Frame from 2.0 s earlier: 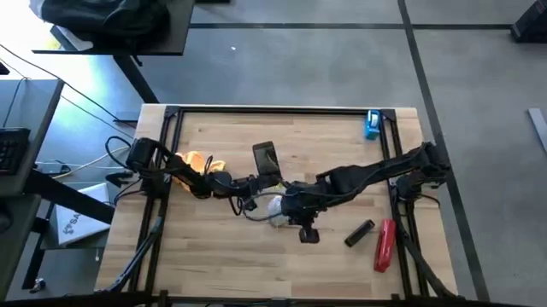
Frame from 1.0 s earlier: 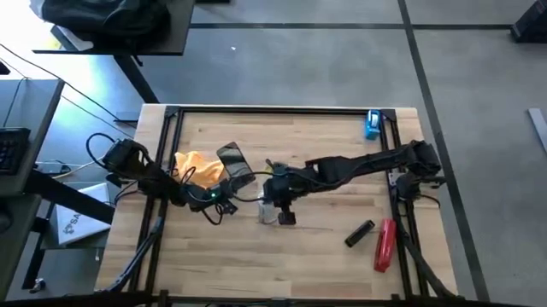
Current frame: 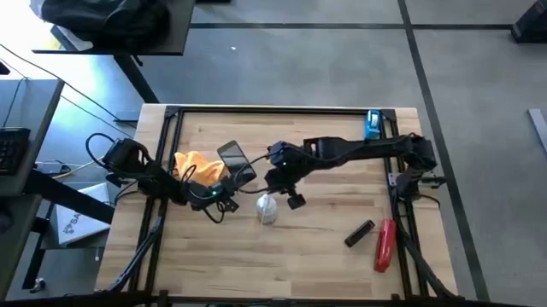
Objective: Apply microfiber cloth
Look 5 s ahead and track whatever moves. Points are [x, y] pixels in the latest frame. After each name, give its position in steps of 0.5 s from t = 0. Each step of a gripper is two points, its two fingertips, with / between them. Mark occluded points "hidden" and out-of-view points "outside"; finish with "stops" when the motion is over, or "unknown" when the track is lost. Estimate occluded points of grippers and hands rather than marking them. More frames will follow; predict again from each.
black smartphone: [237, 163] [233, 163] [230, 162] [230, 163] [233, 166] [235, 171] [237, 177] [240, 179] stops
white-capped spray can: [267, 208] [269, 211] [272, 214] [274, 217] stops
left gripper: [253, 174]/[253, 177] [249, 174]/[249, 177] [245, 173]/[245, 177] [246, 175]/[246, 178] [249, 179]/[249, 182] [251, 184]/[251, 188] [252, 190]/[252, 193] [254, 192]/[254, 195] stops
right gripper: [264, 193]/[273, 195] [268, 197]/[276, 200] [271, 202]/[278, 205] [274, 197]/[280, 200] [275, 190]/[280, 192] [271, 196]/[277, 198] [268, 202]/[273, 203] [267, 204]/[271, 206] stops

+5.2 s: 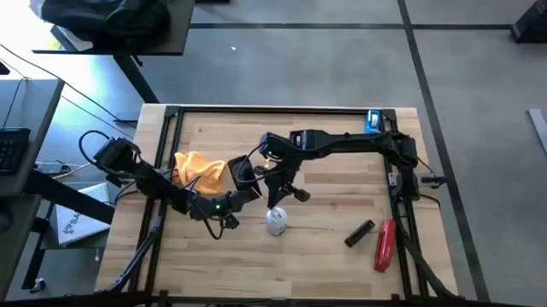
black smartphone: [244, 178] [244, 180] [244, 182] [244, 183] [241, 165] [251, 195] [242, 191] [233, 208] [232, 233] [223, 244] [210, 239]
left gripper: [258, 191]/[258, 194] [258, 193]/[258, 196] [258, 194]/[258, 198] [257, 196]/[257, 200] [256, 178]/[256, 182] [258, 207]/[257, 211] [253, 206]/[253, 209] [244, 218]/[244, 222] [243, 241]/[243, 244] [237, 245]/[237, 248] [223, 239]/[223, 241]
right gripper: [268, 206]/[273, 208] [268, 206]/[272, 208] [268, 206]/[272, 208] [268, 206]/[272, 208] [267, 206]/[271, 208] [266, 205]/[270, 206] [266, 204]/[270, 206] [262, 207]/[272, 207] [260, 230]/[282, 222] [265, 237]/[287, 234] [268, 221]/[287, 219]

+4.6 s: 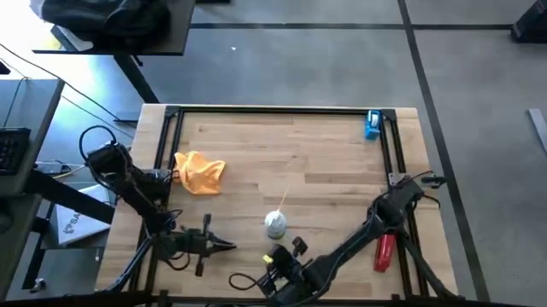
black smartphone: [221, 246] [207, 238] [197, 240] [200, 230] [213, 217] [225, 208] [236, 218] [245, 222] [248, 218] [250, 214] [248, 213]
white-capped spray can: [275, 224] [277, 209] [268, 189] [274, 191] [274, 169] [283, 155] stops
left gripper: [235, 245]/[235, 247] [220, 237]/[220, 240] [207, 236]/[207, 240] [210, 225]/[210, 229] [223, 210]/[224, 213] [238, 201]/[238, 206] [248, 212]/[248, 217] [254, 212]/[254, 217] [257, 208]/[257, 213] [260, 203]/[260, 208] [254, 204]/[253, 213]
right gripper: [267, 238]/[288, 236] [268, 217]/[286, 215] [262, 200]/[280, 195] [266, 198]/[283, 196] [266, 176]/[284, 175] [273, 165]/[292, 162] [275, 210]/[277, 217] [257, 212]/[258, 226] [253, 209]/[254, 219] [251, 206]/[252, 211] [250, 206]/[250, 210]

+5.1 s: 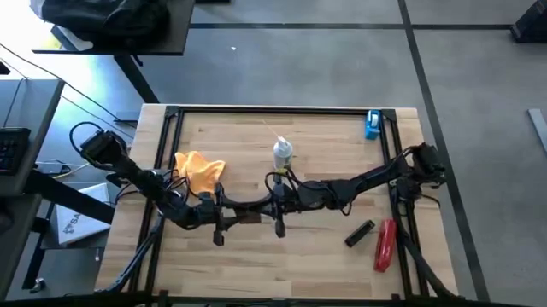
black smartphone: [248, 213] [250, 211] [251, 210] [266, 207] [278, 203] [278, 203] [274, 203] [270, 203] [262, 198] [259, 194] [257, 189]
orange microfiber cloth: [198, 172] [198, 172] [198, 172] [198, 172] [199, 173] [206, 179] [216, 188] [227, 196] [242, 200] [245, 196] [246, 192]
left gripper: [253, 204]/[252, 214] [256, 205]/[255, 210] [250, 202]/[249, 211] [226, 181]/[230, 192] [207, 168]/[212, 178] [209, 175]/[212, 184] [219, 188]/[220, 194] [229, 199]/[228, 202] [237, 199]/[237, 203] [241, 196]/[241, 199] [244, 192]/[245, 195]
right gripper: [250, 206]/[250, 210] [250, 205]/[250, 209] [248, 205]/[248, 208] [263, 203]/[263, 207] [276, 201]/[276, 205] [274, 200]/[274, 203] [269, 198]/[269, 202] [264, 196]/[264, 201] [257, 193]/[256, 197] [255, 188]/[254, 192] [253, 182]/[251, 186]

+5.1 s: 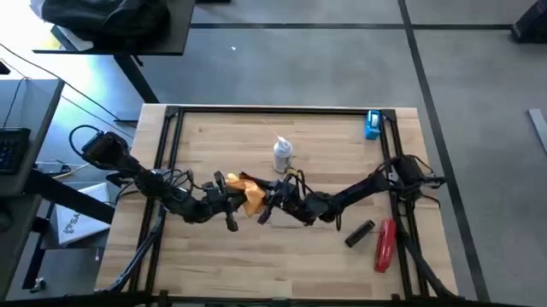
black smartphone: [253, 187] [247, 190] [241, 192] [239, 194] [241, 202] [240, 208] [240, 207] [242, 208] [241, 215] [244, 211] [245, 194]
orange microfiber cloth: [247, 193] [244, 199] [239, 202] [239, 213] [243, 213] [248, 218] [248, 219] [238, 203] [244, 175] [234, 177] [237, 174]
left gripper: [246, 194]/[246, 198] [240, 198]/[241, 202] [236, 201]/[237, 205] [239, 214]/[239, 218] [244, 214]/[245, 217] [249, 218]/[250, 222] [248, 219]/[248, 222] [236, 200]/[236, 204] [231, 182]/[232, 186] [223, 177]/[224, 181] [232, 182]/[232, 187]
right gripper: [250, 179]/[248, 183] [243, 181]/[242, 185] [237, 181]/[237, 185] [236, 181]/[236, 185] [237, 186]/[237, 190] [237, 193]/[237, 197] [236, 192]/[236, 196] [238, 191]/[238, 195] [238, 196]/[238, 200] [240, 194]/[240, 198] [243, 179]/[242, 183]

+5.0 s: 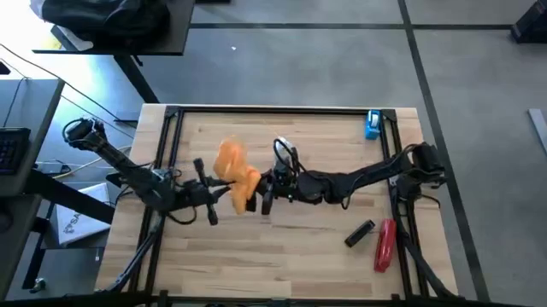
black smartphone: [245, 194] [244, 186] [243, 182] [241, 187] [242, 190] [243, 183] [243, 182] [243, 184] [243, 185] [244, 184] [243, 189]
orange microfiber cloth: [237, 174] [238, 181] [239, 192] [236, 208] [235, 227] [238, 204] [244, 201] [249, 206] [255, 211] [257, 210] [258, 225]
left gripper: [232, 182]/[232, 187] [232, 188]/[232, 193] [231, 198]/[231, 203] [228, 211]/[228, 216] [223, 224]/[222, 229] [230, 195]/[228, 198] [237, 189]/[236, 192] [245, 192]/[244, 195] [252, 194]/[252, 198] [254, 195]/[254, 199] [254, 215]/[254, 218]

